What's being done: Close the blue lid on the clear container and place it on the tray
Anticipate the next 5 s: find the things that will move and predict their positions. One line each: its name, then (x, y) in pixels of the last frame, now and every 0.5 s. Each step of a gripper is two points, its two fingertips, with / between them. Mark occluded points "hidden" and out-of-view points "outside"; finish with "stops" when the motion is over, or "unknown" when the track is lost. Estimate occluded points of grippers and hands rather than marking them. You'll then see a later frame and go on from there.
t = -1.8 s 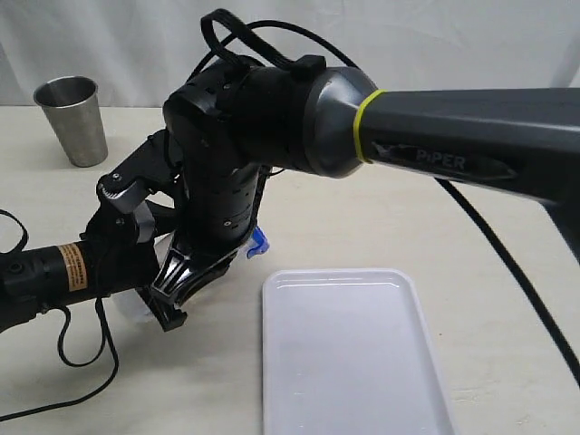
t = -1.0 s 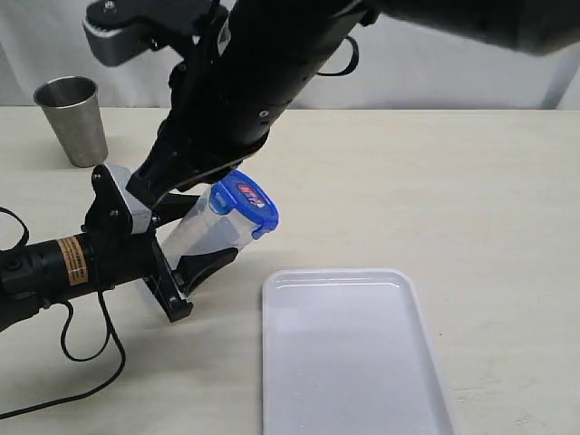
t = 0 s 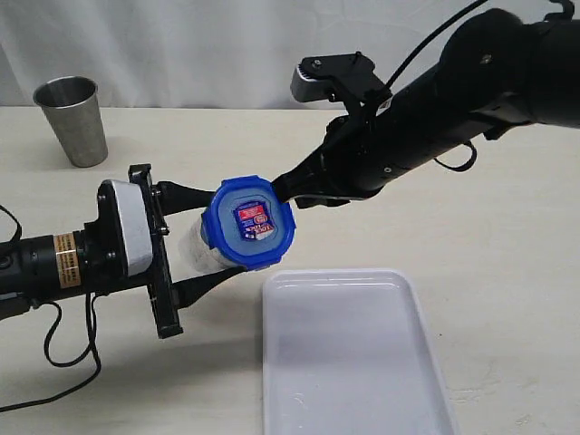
clear container: (227, 235) (256, 195) (293, 187) (322, 192) (389, 211) (385, 254) (369, 288) (366, 292) (361, 289) (356, 286) (353, 285)
blue lid: (249, 223) (288, 205) (321, 237) (369, 231) (419, 164) (404, 195) (386, 235) (383, 243) (375, 240) (368, 237) (363, 236)
left gripper: (225, 198)/(247, 267) (265, 160)/(265, 231) (308, 179)/(325, 201) (337, 194)/(356, 180) (376, 170)/(422, 214) (367, 201)/(410, 263) (353, 234)/(388, 299) (351, 238)/(382, 308) (343, 234)/(372, 308) (336, 230)/(362, 307) (302, 217)/(323, 287)
right gripper: (273, 184)/(282, 201) (325, 51)/(333, 74) (387, 10)/(392, 28) (400, 3)/(406, 22) (432, 66)/(444, 104) (440, 93)/(453, 135) (440, 101)/(453, 143) (439, 102)/(453, 144) (439, 105)/(453, 146) stops

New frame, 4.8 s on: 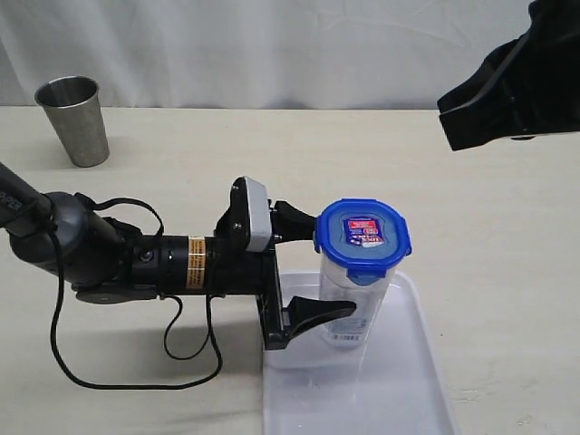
left gripper: (332, 227)/(356, 307) (257, 202)/(273, 257) (183, 177)/(190, 206) (143, 180)/(142, 191) (240, 298)/(234, 314) (273, 347)/(264, 365) outside outside outside outside outside
right gripper: (439, 109)/(452, 150) (439, 108)/(452, 149) (439, 107)/(452, 148) (442, 105)/(456, 147) (457, 96)/(478, 142) (462, 93)/(487, 141) outside outside outside outside outside

